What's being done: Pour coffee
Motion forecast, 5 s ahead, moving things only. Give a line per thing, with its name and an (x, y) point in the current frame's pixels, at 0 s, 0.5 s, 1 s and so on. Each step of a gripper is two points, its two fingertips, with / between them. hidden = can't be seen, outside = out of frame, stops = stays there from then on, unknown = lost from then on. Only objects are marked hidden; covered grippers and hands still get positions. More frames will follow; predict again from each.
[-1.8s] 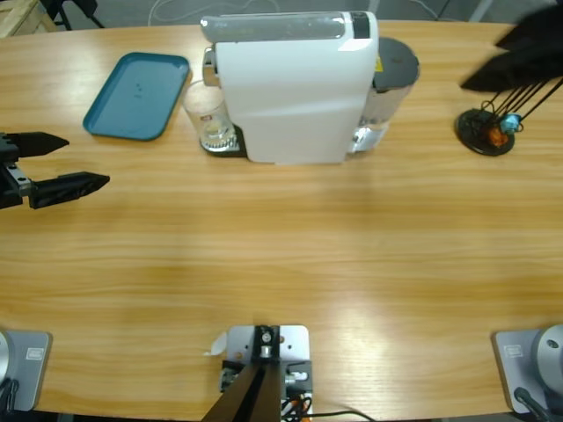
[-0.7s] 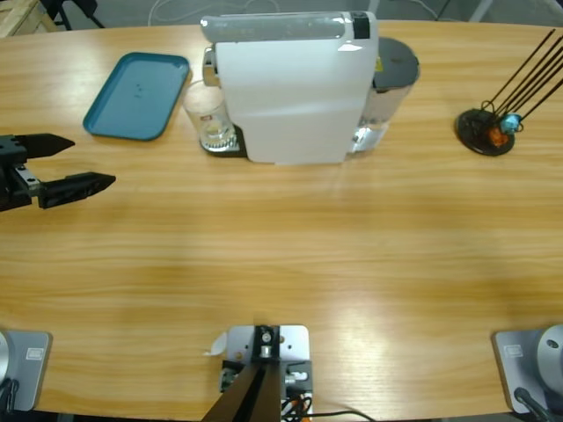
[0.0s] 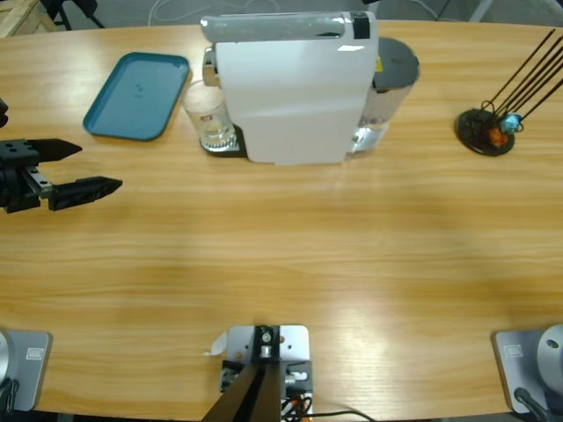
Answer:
robot's right gripper: outside outside (370, 1)/(370, 1) (376, 7)/(376, 7) (374, 1)/(374, 1) outside (416, 7)/outside (475, 198)/(511, 140) (486, 229)/(519, 168) (480, 225)/(513, 167) (479, 226)/(513, 168)

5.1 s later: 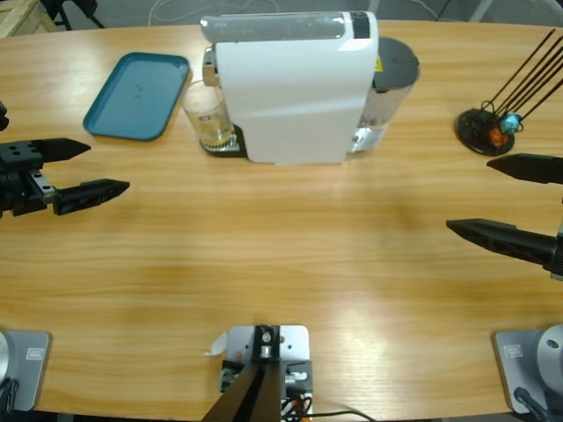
robot's left gripper: (63, 142)/(99, 182) (64, 143)/(99, 183) (67, 142)/(101, 183) (69, 143)/(102, 184) (72, 143)/(106, 183) (71, 124)/(108, 162) (95, 111)/(133, 146) (146, 88)/(183, 123) (163, 91)/(193, 122) (171, 84)/(199, 112) (182, 84)/(207, 111)

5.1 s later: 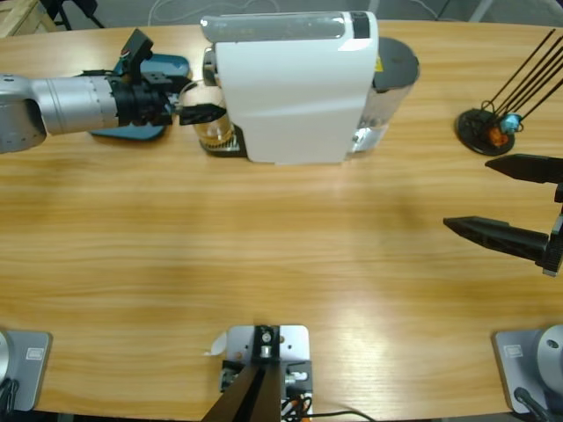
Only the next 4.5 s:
clear glass cup: (207, 113) (206, 113) (193, 106) (134, 90) (110, 90) (109, 100) stops
robot's left gripper: (183, 81)/(208, 108) (192, 90)/(207, 106) (191, 89)/(206, 105) (119, 69)/(141, 82) (77, 76)/(101, 80) (79, 85)/(115, 92) (60, 72)/(99, 78) (109, 97)/(140, 137) (60, 147)/(92, 198) (66, 146)/(98, 197)
robot's right gripper: (475, 223)/(510, 168) (475, 223)/(510, 168) (475, 224)/(510, 168) (475, 224)/(510, 168) (475, 224)/(510, 168) (475, 224)/(510, 168) (475, 224)/(510, 168) (474, 224)/(510, 169) (471, 226)/(506, 171) (460, 233)/(494, 178)

